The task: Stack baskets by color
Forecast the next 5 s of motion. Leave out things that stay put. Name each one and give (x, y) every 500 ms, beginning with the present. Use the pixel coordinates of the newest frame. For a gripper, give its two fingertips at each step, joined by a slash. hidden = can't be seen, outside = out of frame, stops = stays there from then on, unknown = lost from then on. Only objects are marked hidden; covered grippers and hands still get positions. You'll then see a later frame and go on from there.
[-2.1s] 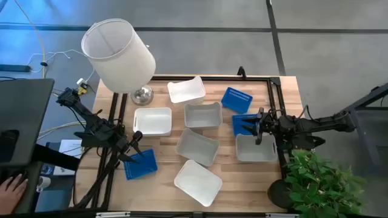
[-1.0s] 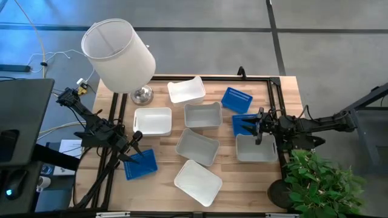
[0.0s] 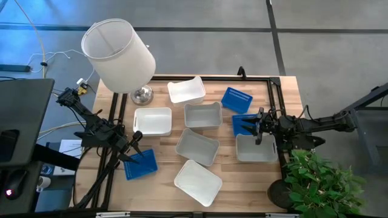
robot's left gripper: (144, 159)/(140, 164) (144, 159)/(140, 164) (144, 158)/(140, 164) (144, 158)/(140, 164) (145, 157)/(141, 163) (146, 155)/(142, 161) (149, 150)/(145, 156) (149, 148)/(147, 153) stops
robot's right gripper: (240, 125)/(241, 120) (240, 125)/(241, 120) (240, 125)/(241, 120) (240, 125)/(241, 120) (240, 125)/(241, 120) (240, 125)/(241, 120) (241, 122)/(241, 118) (248, 106)/(250, 102) (250, 100)/(255, 94) (242, 101)/(247, 95) (234, 104)/(238, 98)

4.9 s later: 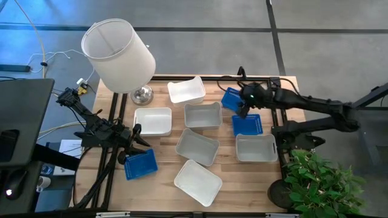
blue perforated basket: (237, 100) (237, 100) (237, 100) (237, 100) (238, 100) (238, 99) (242, 101) (247, 112) (248, 118) stops
robot's right gripper: (236, 104)/(240, 98) (230, 105)/(234, 99) (228, 108)/(232, 102) (232, 111)/(235, 106) (237, 109)/(237, 109) (237, 107)/(237, 107) (242, 109)/(242, 109) (249, 124)/(249, 124) (253, 128)/(253, 128) stops

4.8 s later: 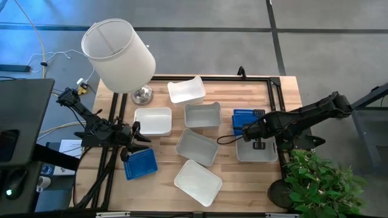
robot's left gripper: (151, 142)/(149, 147) (151, 142)/(149, 147) (151, 142)/(149, 147) (151, 139)/(150, 144) (150, 136)/(149, 142) (151, 135)/(150, 142) (154, 134)/(154, 140) (154, 134)/(154, 139) (150, 132)/(150, 138) (145, 133)/(145, 138) (145, 138)/(145, 138)
robot's right gripper: (253, 130)/(253, 130) (253, 131)/(253, 131) (253, 132)/(253, 132) (251, 133)/(252, 128) (243, 129)/(245, 124) (236, 125)/(239, 120) (234, 125)/(237, 120) stops

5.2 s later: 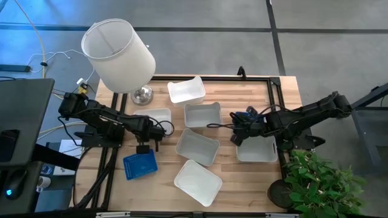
white plastic basket: (152, 122) (156, 122) (161, 119) (160, 112) (158, 111) (158, 111) (160, 109) (162, 108) (164, 108) (167, 108) (168, 108)
robot's left gripper: (144, 137)/(144, 137) (147, 135)/(147, 135) (154, 129)/(154, 129) (155, 124)/(155, 124) (151, 126)/(151, 126) (152, 123)/(152, 123) (154, 120)/(154, 120) (157, 121)/(157, 121) (158, 119)/(159, 120) (162, 123)/(163, 129) (164, 126)/(164, 132)
robot's right gripper: (230, 126)/(233, 122) (222, 127)/(225, 122) (210, 119)/(212, 114) (208, 99)/(211, 94) (192, 104)/(195, 99) (183, 107)/(186, 103) (179, 100)/(184, 95) (179, 102)/(184, 97) (181, 100)/(181, 99) (183, 98)/(183, 98) (185, 93)/(185, 93)

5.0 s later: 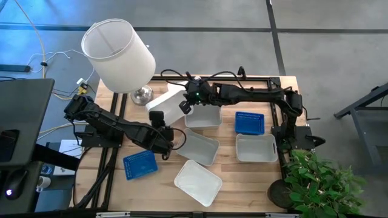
white plastic basket: (168, 108) (169, 105) (171, 105) (172, 105) (176, 104) (182, 104) (185, 93) (188, 80) (187, 76) (186, 81) (188, 84)
robot's left gripper: (164, 126)/(164, 132) (166, 118)/(167, 124) (166, 125)/(166, 132) (165, 119)/(166, 130) (171, 116)/(172, 127) (165, 120)/(165, 130) (157, 120)/(159, 131) (154, 117)/(156, 128) (153, 113)/(155, 124) stops
robot's right gripper: (185, 93)/(185, 93) (186, 91)/(186, 91) (186, 92)/(186, 92) (188, 91)/(188, 91) (189, 90)/(189, 90) (192, 88)/(192, 88) (195, 79)/(195, 79) (203, 68)/(203, 68) (200, 72)/(200, 72) (201, 73)/(201, 73) (203, 78)/(203, 78)

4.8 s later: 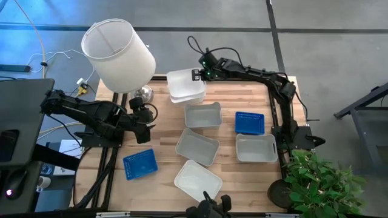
white plastic basket: (186, 84) (190, 84) (195, 85) stops
white plastic basket: (187, 91) (191, 90) (195, 88) stops
blue perforated basket: (140, 164) (140, 164) (140, 164) (140, 164) (140, 164) (140, 164) (140, 164) (140, 164) (140, 164) (140, 162) (146, 150)
robot's left gripper: (153, 114)/(155, 124) (153, 114)/(155, 124) (153, 114)/(155, 124) (152, 114)/(154, 125) (152, 122)/(153, 133) (145, 135)/(146, 145) (139, 142)/(140, 151) (134, 150)/(136, 159) (132, 150)/(135, 158) (135, 153)/(136, 155) (143, 152)/(143, 152)
robot's right gripper: (201, 77)/(201, 77) (208, 78)/(208, 78) (210, 78)/(211, 78) (208, 79)/(212, 78) (207, 89)/(210, 87) (207, 108)/(210, 104) (206, 121)/(208, 117) (202, 123)/(205, 119) (202, 123)/(205, 119) (202, 129)/(205, 125) (203, 135)/(205, 130)

